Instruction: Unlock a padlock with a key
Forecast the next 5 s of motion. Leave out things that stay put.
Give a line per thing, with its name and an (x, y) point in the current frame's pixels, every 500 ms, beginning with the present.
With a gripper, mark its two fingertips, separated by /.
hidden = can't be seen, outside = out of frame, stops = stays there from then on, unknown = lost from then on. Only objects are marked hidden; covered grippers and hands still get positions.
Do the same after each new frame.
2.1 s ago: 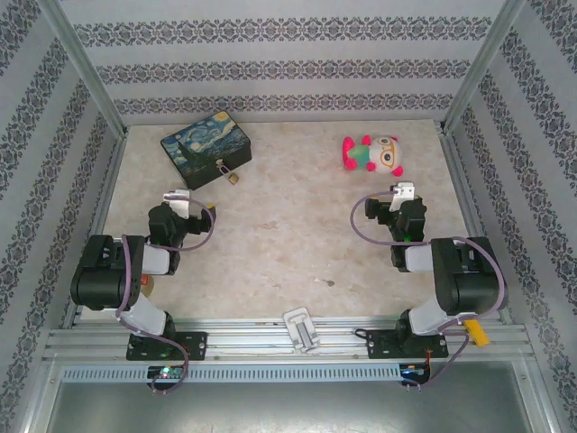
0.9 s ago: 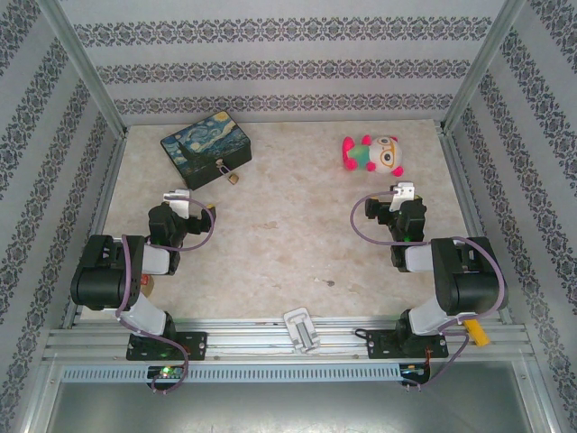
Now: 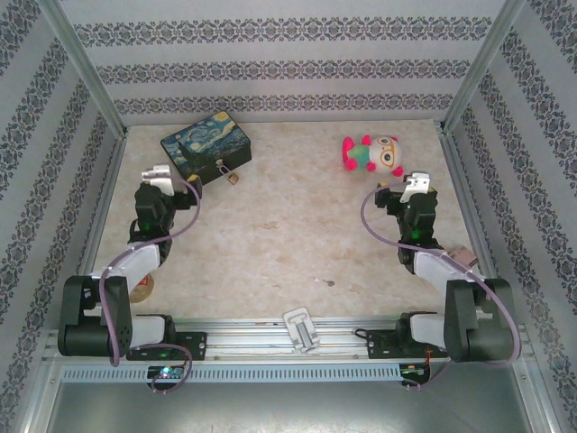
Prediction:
Starry Night tin box: (206, 151) (206, 151) (206, 151) (206, 151) (206, 151) (214, 153) (233, 167) (249, 193) (260, 212) (263, 217) (264, 217)
brass padlock: (230, 176) (230, 176) (230, 176) (230, 176) (230, 176) (234, 178) (247, 194) (263, 222) (274, 244) (275, 252) (275, 252)
robot's left gripper: (162, 175)/(194, 174) (161, 121)/(192, 115) (173, 105)/(203, 101) (182, 118)/(209, 116) (189, 121)/(216, 119) (199, 122)/(225, 125) (223, 133)/(248, 142) (242, 165)/(266, 170) (255, 177)/(279, 178) (249, 188)/(277, 190) (211, 196)/(243, 193)
robot's right gripper: (389, 181)/(422, 186) (396, 164)/(429, 174) (392, 171)/(423, 185) (388, 176)/(419, 189) (390, 176)/(421, 190) (383, 176)/(415, 189) (379, 177)/(411, 189) (353, 191)/(385, 197) (309, 231)/(334, 226) (304, 240)/(325, 235) (302, 244)/(325, 238)

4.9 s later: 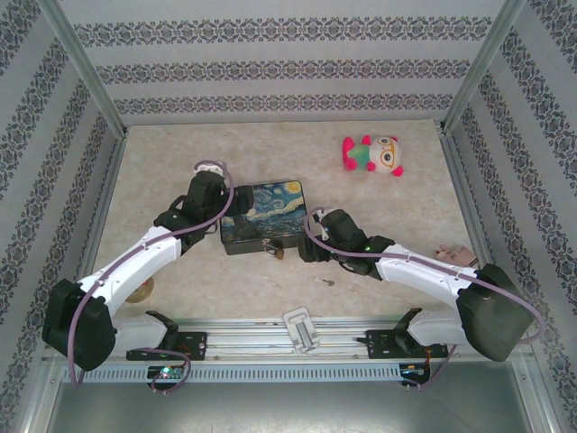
robot's left gripper: (217, 190)/(249, 188) (209, 207)/(240, 200) (216, 211)/(244, 203) (234, 219)/(254, 210) (234, 220)/(253, 210) (235, 219)/(254, 209) (234, 218)/(254, 208) (221, 208)/(247, 198) (212, 205)/(239, 194) (212, 211)/(239, 200) (212, 213)/(238, 202)
robot's right gripper: (303, 243)/(325, 238) (290, 248)/(317, 238) (282, 246)/(309, 236) (293, 246)/(323, 240) (299, 251)/(314, 249) (297, 231)/(309, 230) (291, 234)/(303, 232) (309, 249)/(321, 247) (337, 269)/(351, 270) (329, 276)/(347, 277) (324, 278)/(343, 278)

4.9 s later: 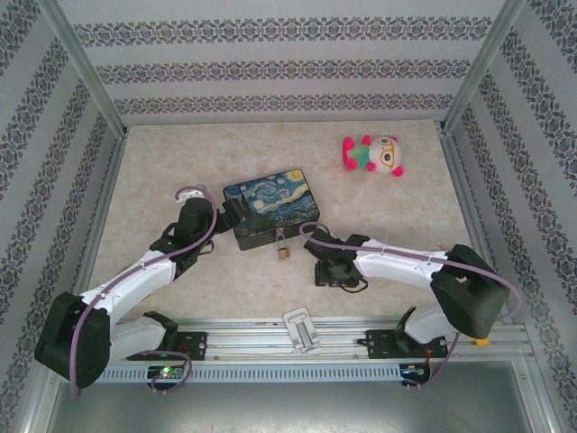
small metal key: hidden hidden hidden hidden hidden hidden hidden hidden (318, 261) (311, 242) (310, 243)
robot's left gripper: (212, 213)/(238, 202) (211, 212)/(238, 202) (211, 212)/(238, 202) (211, 212)/(238, 202) (211, 213)/(238, 202) (212, 213)/(238, 202) (212, 213)/(238, 202) (212, 213)/(238, 202) (212, 203)/(239, 198) (253, 199)/(272, 227) (288, 215)/(293, 247)
robot's right gripper: (324, 277)/(343, 277) (327, 282)/(344, 282) (335, 283)/(349, 283) (331, 278)/(345, 280) (335, 279)/(345, 282) (333, 279)/(341, 281) (334, 280)/(339, 281) (335, 279)/(335, 279) (323, 258)/(323, 258) (311, 234)/(311, 234) (310, 240)/(310, 240)

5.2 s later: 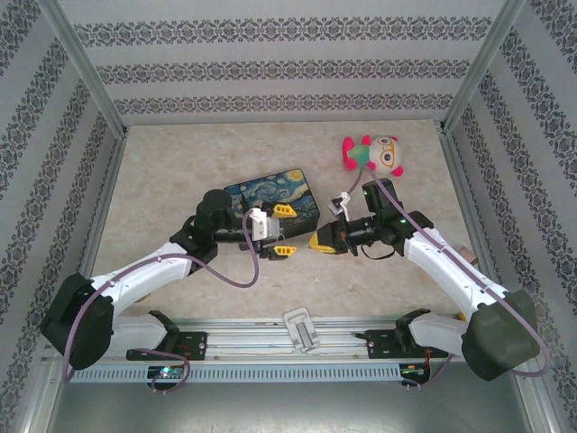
small metal key: (310, 246) (311, 251) (311, 251) (315, 246) (318, 242) (317, 237) (308, 230) (301, 227) (296, 227) (291, 227) (291, 227)
robot's left gripper: (298, 215)/(299, 246) (304, 235)/(301, 252) (310, 239)/(306, 253) (312, 245)/(310, 250) (309, 249)/(309, 249) (306, 230)/(306, 230) (297, 220)/(297, 220) (292, 221)/(292, 221) stops
robot's right gripper: (310, 243)/(311, 244) (312, 249)/(312, 249) (312, 251)/(312, 251) (312, 251)/(312, 251) (312, 250)/(312, 250) (321, 228)/(328, 229) (310, 220)/(315, 217) (298, 225)/(302, 221) (293, 225)/(296, 221) stops

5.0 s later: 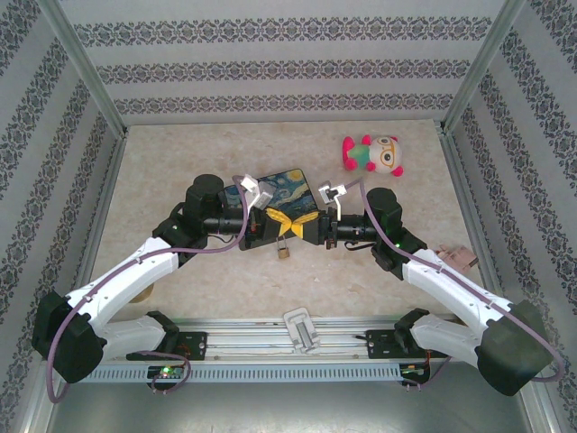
Starry Night tin box: (271, 209) (271, 209) (271, 209) (271, 209) (271, 209) (271, 209) (271, 207) (271, 197) stops
small metal key: (291, 227) (293, 227) (301, 234) (308, 241) (331, 252) (334, 255) (331, 250) (330, 247) stops
robot's left gripper: (292, 222)/(292, 222) (288, 210)/(292, 224) (263, 186)/(280, 205) (262, 215)/(288, 224) (259, 243)/(289, 245) (273, 243)/(300, 242) (271, 240)/(297, 239) (268, 225)/(291, 223) (272, 229)/(289, 227) stops
robot's right gripper: (292, 225)/(293, 222) (295, 223)/(295, 223) (301, 221)/(301, 221) (312, 241)/(313, 241) (334, 252)/(335, 252) (337, 255)/(338, 255) (335, 250)/(336, 250) (333, 246)/(333, 247) stops

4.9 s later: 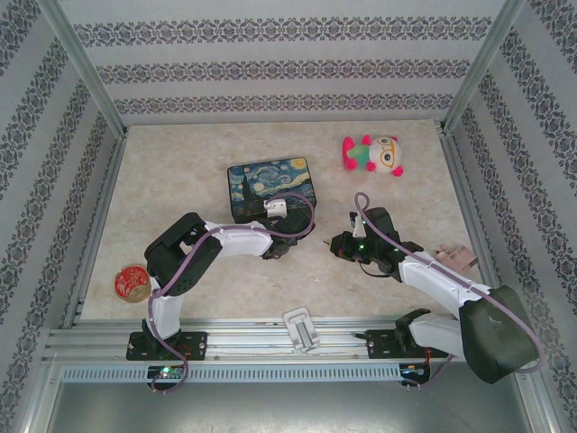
small metal key: (329, 244) (329, 242) (325, 241) (318, 244) (314, 240) (312, 239) stops
robot's left gripper: (275, 229)/(287, 228) (276, 228)/(285, 227) (278, 228)/(287, 227) (288, 226)/(296, 223) (298, 225)/(305, 222) (299, 225)/(306, 222) (302, 224)/(308, 221) stops
robot's right gripper: (332, 243)/(332, 243) (332, 243)/(332, 243) (330, 240)/(330, 240) (318, 246)/(318, 246) (316, 240)/(317, 240) (312, 235)/(312, 235) stops

